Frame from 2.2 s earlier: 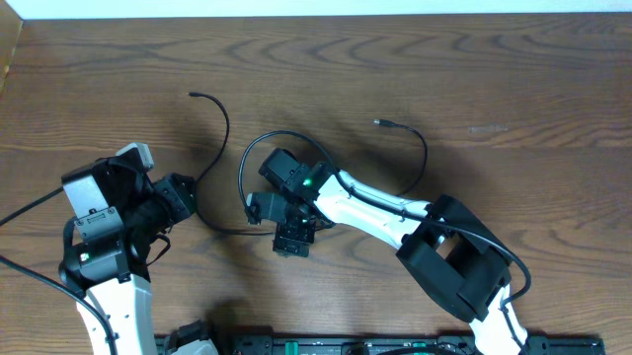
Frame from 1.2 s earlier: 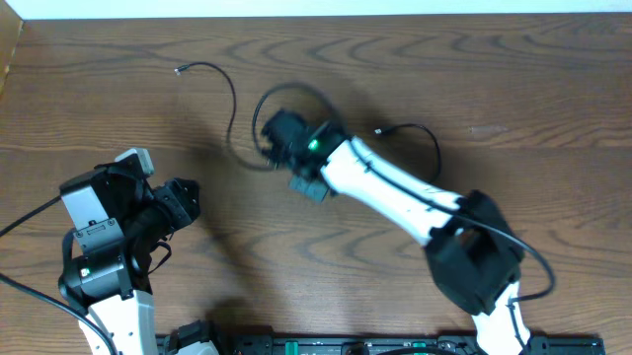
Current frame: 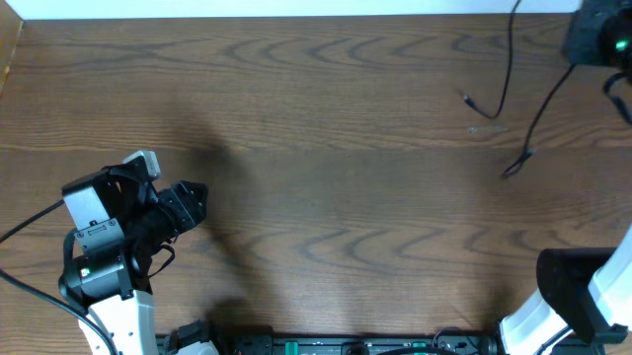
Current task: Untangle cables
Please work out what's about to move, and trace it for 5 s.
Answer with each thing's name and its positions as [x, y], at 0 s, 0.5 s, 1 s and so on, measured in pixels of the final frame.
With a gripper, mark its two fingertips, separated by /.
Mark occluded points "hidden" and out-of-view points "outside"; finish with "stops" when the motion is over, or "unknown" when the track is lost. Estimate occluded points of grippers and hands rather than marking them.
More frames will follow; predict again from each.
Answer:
black cable: [531, 71] [550, 86] [575, 128] [604, 162] [608, 154] hidden hidden hidden hidden hidden hidden
robot's left gripper: [183, 196]/[204, 187] [183, 196]/[204, 187] [184, 199]/[206, 190] [184, 199]/[206, 190] [187, 195]/[209, 187] [226, 186]/[249, 185] [240, 186]/[263, 188] stops
robot's right gripper: [591, 7]/[591, 7] outside outside outside outside outside outside [630, 113]/outside [629, 118]/outside [612, 55]/[612, 55] outside

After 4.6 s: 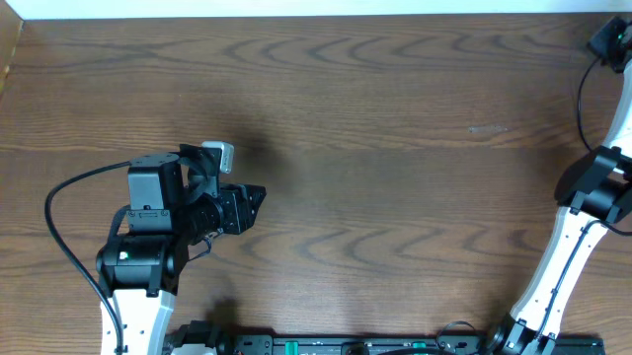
black cable: hidden hidden hidden [577, 77] [581, 77] [581, 77] [581, 77] [587, 73] [602, 65] stops
robot's left gripper: [241, 187]/[264, 190] [241, 186]/[264, 189] [241, 186]/[264, 189] [250, 188]/[273, 193] [258, 187]/[280, 194] [258, 187]/[280, 194] [258, 187]/[280, 194] [258, 187]/[280, 194] [258, 184]/[280, 192] [258, 184]/[280, 192] [252, 186]/[287, 198]
robot's right gripper: [614, 45]/[614, 45] outside outside outside outside [507, 51]/[552, 51] [529, 60]/[578, 59] [531, 79]/[578, 80] [617, 114]/outside [612, 111]/outside [615, 95]/outside

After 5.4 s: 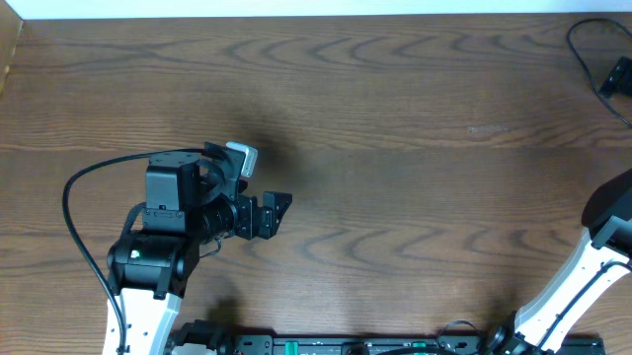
robot's left gripper: [248, 183]/[290, 198] [247, 189]/[291, 204] [247, 190]/[291, 205] [239, 189]/[285, 202] [237, 189]/[283, 202] [237, 189]/[283, 202] [234, 189]/[281, 201] [230, 185]/[278, 196] [228, 173]/[277, 184] [230, 177]/[278, 187] [233, 177]/[280, 185]
robot's right gripper: [617, 98]/outside [603, 108]/outside [580, 94]/outside [580, 94]/outside [573, 94]/[626, 115] [560, 94]/[616, 113] [547, 91]/[602, 108] [551, 60]/[607, 69] [554, 61]/[609, 62] [550, 86]/[599, 84] [581, 93]/outside

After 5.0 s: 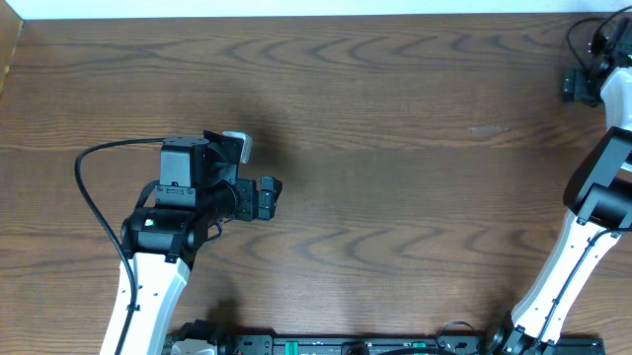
robot's right gripper: [581, 93]/outside [622, 109]/outside outside outside outside outside outside [612, 95]/outside outside outside outside

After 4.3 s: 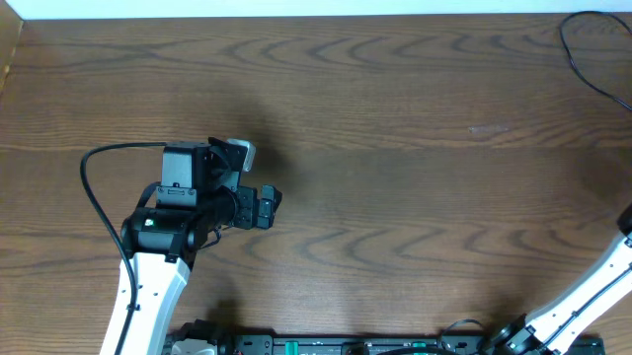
robot's left gripper: [234, 186]/[280, 197] [234, 185]/[280, 197] [239, 179]/[284, 192] [243, 170]/[287, 184] [229, 172]/[276, 181] [207, 188]/[259, 197] [203, 190]/[256, 196] [203, 182]/[255, 185] [196, 153]/[251, 159] [175, 148]/[234, 148] [173, 149]/[231, 149]
robot's right gripper: outside outside outside outside outside outside outside [586, 80]/outside [528, 76]/[588, 84] [510, 80]/[569, 91] [500, 97]/[556, 106]

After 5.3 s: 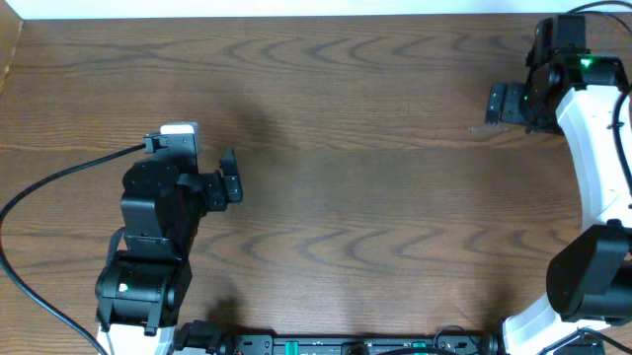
robot's left gripper: [173, 151]/[231, 150] [174, 156]/[232, 157] [177, 159]/[233, 156] [161, 201]/[221, 198] [152, 224]/[213, 219] [151, 226]/[212, 220] [150, 226]/[212, 220] [150, 226]/[212, 220] [152, 235]/[212, 230] [137, 264]/[201, 259] [146, 264]/[206, 257]
robot's right gripper: [496, 115]/[550, 124] [486, 122]/[541, 128] [515, 145]/[579, 159] [526, 182]/[590, 204] [525, 186]/[588, 208] [523, 193]/[585, 217] [521, 203]/[583, 227] stops

